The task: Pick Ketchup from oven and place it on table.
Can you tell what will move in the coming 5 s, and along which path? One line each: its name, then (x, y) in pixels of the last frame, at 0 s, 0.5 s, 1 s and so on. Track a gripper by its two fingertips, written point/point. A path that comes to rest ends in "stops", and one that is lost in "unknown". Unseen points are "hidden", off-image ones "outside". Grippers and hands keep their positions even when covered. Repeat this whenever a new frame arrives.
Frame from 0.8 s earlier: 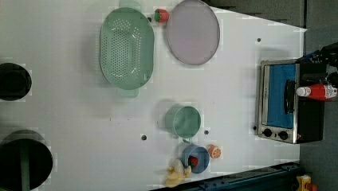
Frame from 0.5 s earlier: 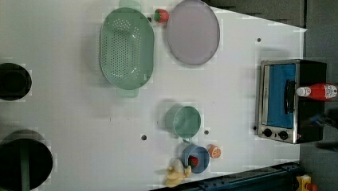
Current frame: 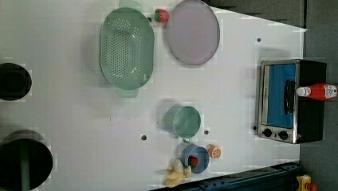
red ketchup bottle: (319, 92) (319, 92) (318, 91) (317, 91) (318, 91) (319, 93) (329, 94) hidden hidden hidden (247, 94)
black robot gripper: outside outside outside outside (326, 81)/(326, 102) (326, 83)/(327, 103) outside outside outside outside (236, 89)/(252, 103)

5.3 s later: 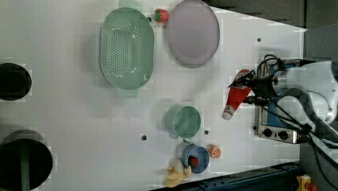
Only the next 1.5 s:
red ketchup bottle: (238, 92) (222, 102) (229, 108) (230, 109)
black robot gripper: (229, 87)/(242, 102) (219, 89)/(231, 105) (238, 83)/(251, 103) (334, 44)/(333, 74)

